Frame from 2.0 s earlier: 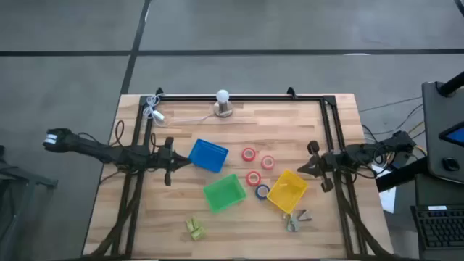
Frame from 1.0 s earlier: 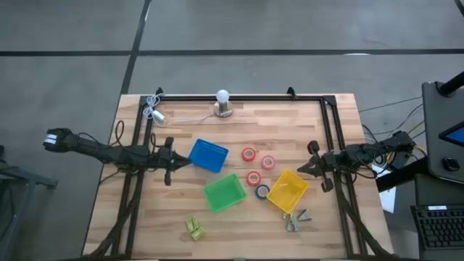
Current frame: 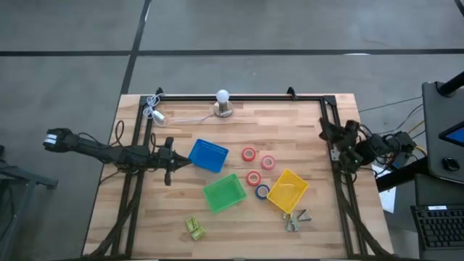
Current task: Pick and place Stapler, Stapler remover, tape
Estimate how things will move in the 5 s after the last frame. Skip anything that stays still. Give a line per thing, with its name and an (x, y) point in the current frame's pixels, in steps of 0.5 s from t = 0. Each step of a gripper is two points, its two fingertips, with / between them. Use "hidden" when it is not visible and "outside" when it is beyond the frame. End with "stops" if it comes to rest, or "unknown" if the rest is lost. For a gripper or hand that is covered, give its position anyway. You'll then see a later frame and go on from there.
robot's right gripper: (319, 119)/(319, 119) (308, 123)/(308, 123) (290, 143)/(291, 143) (274, 149)/(282, 147) (267, 157)/(274, 152) (268, 163)/(274, 157) (270, 161)/(272, 159) (270, 159)/(271, 159) (284, 164)/(285, 163) (294, 179)/(295, 178) (294, 181)/(295, 179)

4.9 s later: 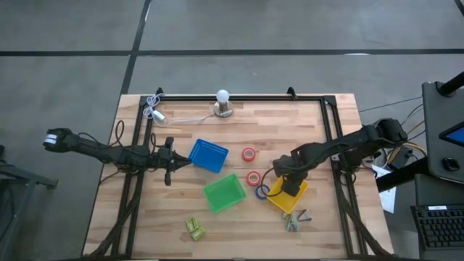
robot's right gripper: (293, 181)/(294, 179) (296, 180)/(297, 176) (292, 178)/(296, 171) (270, 165)/(274, 158) (254, 155)/(259, 151) (249, 154)/(254, 149) (252, 155)/(254, 152) (266, 150)/(267, 149) (285, 167)/(286, 166) (293, 182)/(293, 181) (290, 188)/(291, 187)

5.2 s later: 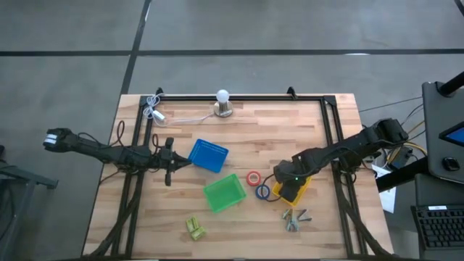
robot's right gripper: (290, 189)/(292, 187) (288, 187)/(292, 181) (270, 175)/(274, 168) (258, 175)/(261, 169) (254, 178)/(257, 171) (254, 176)/(255, 173) (256, 171)/(256, 169) (274, 162)/(274, 160) (296, 165)/(297, 163) (297, 171)/(298, 169) (297, 174)/(297, 172)

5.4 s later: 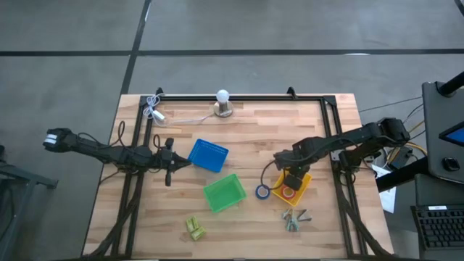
blue tape roll: (262, 191) (262, 191) (262, 191) (262, 191) (262, 191) (261, 191) (260, 190) (261, 190) (265, 187) (269, 185) (289, 182)
robot's right gripper: (295, 174)/(296, 172) (292, 175)/(295, 169) (263, 177)/(263, 169) (262, 189)/(261, 180) (260, 191)/(258, 183) (259, 187)/(259, 186) (258, 184)/(258, 184) (257, 189)/(256, 180) (259, 189)/(258, 183) (268, 180)/(267, 179) (287, 179)/(287, 177)

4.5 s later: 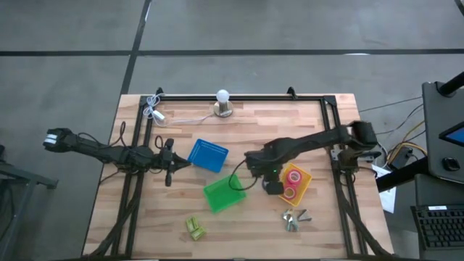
blue tape roll: (269, 185) (289, 182) (287, 190) stops
robot's right gripper: (268, 180)/(267, 179) (287, 179)/(287, 177) (290, 184)/(293, 179) (294, 197)/(298, 192) (308, 231)/(309, 224) (309, 230)/(309, 225) (309, 224)/(309, 220) (307, 227)/(307, 222) (312, 224)/(312, 220) (314, 222)/(314, 222) (309, 228)/(309, 228)

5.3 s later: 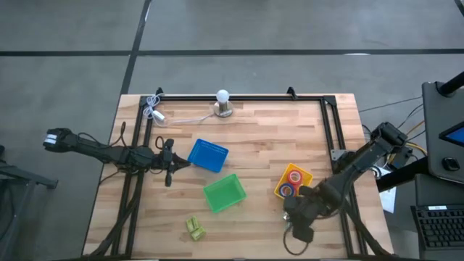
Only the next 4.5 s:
metal staple remover: hidden hidden (239, 181) hidden hidden (233, 194) stops
robot's right gripper: (296, 221)/(296, 221) (268, 193)/(268, 193) (243, 181)/(243, 181) (232, 186)/(232, 186) (233, 187)/(233, 185) (250, 192)/(253, 186) (270, 213)/(274, 207) (287, 224)/(292, 219) (295, 229)/(301, 227) (295, 229)/(300, 227)

